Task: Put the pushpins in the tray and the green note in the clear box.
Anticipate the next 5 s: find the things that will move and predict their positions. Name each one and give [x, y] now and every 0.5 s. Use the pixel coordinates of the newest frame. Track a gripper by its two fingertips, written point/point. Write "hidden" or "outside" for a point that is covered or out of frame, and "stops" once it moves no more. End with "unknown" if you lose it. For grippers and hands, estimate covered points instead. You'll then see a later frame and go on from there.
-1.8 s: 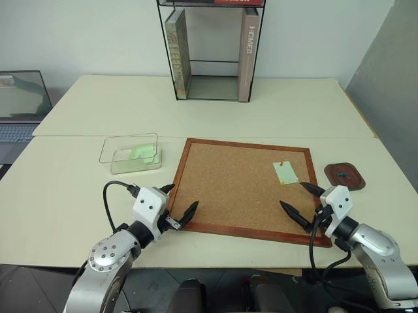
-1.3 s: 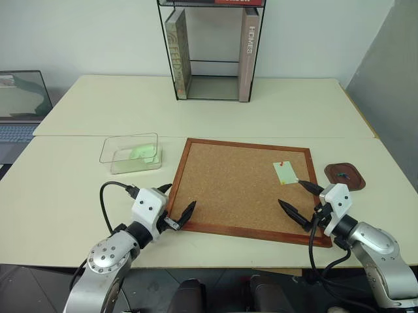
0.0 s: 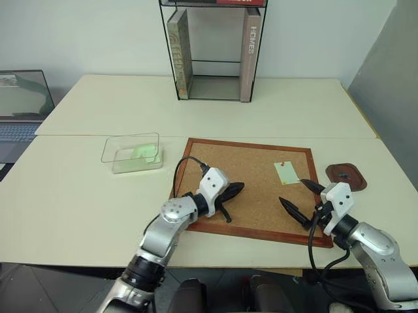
left gripper: [244, 183]/[244, 185] [245, 186]/[246, 188] [247, 189]/[248, 191] [246, 189]/[247, 191] [246, 189]/[246, 191] [246, 190]/[247, 192] stops
right gripper: [279, 197]/[300, 180] [271, 180]/[291, 166] [264, 163]/[283, 153] [271, 163]/[284, 155] [278, 162]/[284, 158] [279, 162]/[281, 160] [284, 156]/[286, 154] [318, 165]/[319, 163] [341, 175]/[343, 173] [336, 163]/[349, 159] [310, 175]/[323, 171]

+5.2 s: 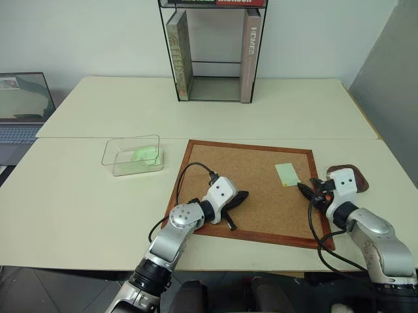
white pushpin: [298, 181] [299, 182] [301, 183] hidden hidden hidden hidden hidden [355, 177] stops
right gripper: [297, 183]/[310, 179] [297, 183]/[305, 179] [298, 184]/[302, 182] [300, 178]/[302, 176] [327, 170]/[329, 168] [344, 175]/[346, 173] [339, 179]/[349, 171] [319, 170]/[332, 166] [286, 187]/[296, 182] [284, 187]/[291, 182] [286, 184]/[289, 182]

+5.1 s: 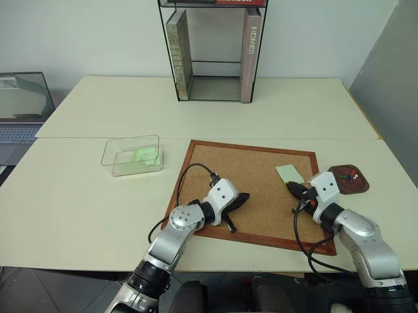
yellow pushpin: [287, 183] [291, 163] [286, 157] [281, 152] [277, 151] [277, 151] [283, 142] hidden hidden hidden hidden
green paper note: [290, 175] [291, 170] [284, 167] [279, 163] [274, 161] [268, 156] [271, 158] [261, 156] [252, 154] [244, 152] [181, 143]
left gripper: [250, 193]/[250, 195] [248, 187]/[250, 190] [249, 164]/[257, 174] [261, 155]/[276, 170] [270, 155]/[282, 166] [269, 159]/[271, 161] [266, 163]/[268, 164] [259, 161]/[261, 162] [252, 158]/[254, 160] [247, 156]/[248, 158] [183, 149]/[184, 150]
right gripper: [286, 184]/[288, 182] [289, 164]/[291, 162] [284, 159]/[286, 157] [279, 154]/[281, 152] [275, 153]/[277, 151] [275, 152]/[277, 150] [281, 143]/[283, 142] [303, 155]/[305, 152] [324, 166]/[327, 163] [338, 176]/[346, 169] [278, 172]/[284, 161]

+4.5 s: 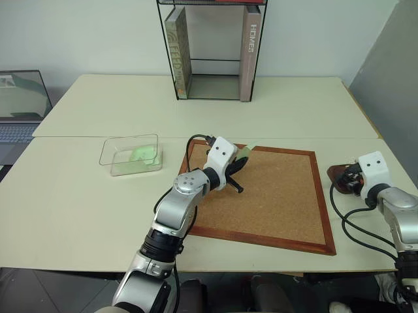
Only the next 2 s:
green paper note: [244, 152] [181, 143] [117, 134] [121, 143] [131, 152]
left gripper: [247, 156]/[248, 158] [183, 149]/[184, 150] [119, 141]/[120, 142] [113, 140]/[122, 144] [113, 134]/[131, 142]
right gripper: [338, 176]/[346, 169] [278, 172]/[284, 161] [218, 169]/[222, 154] [208, 169]/[212, 154] [206, 166]/[212, 152]

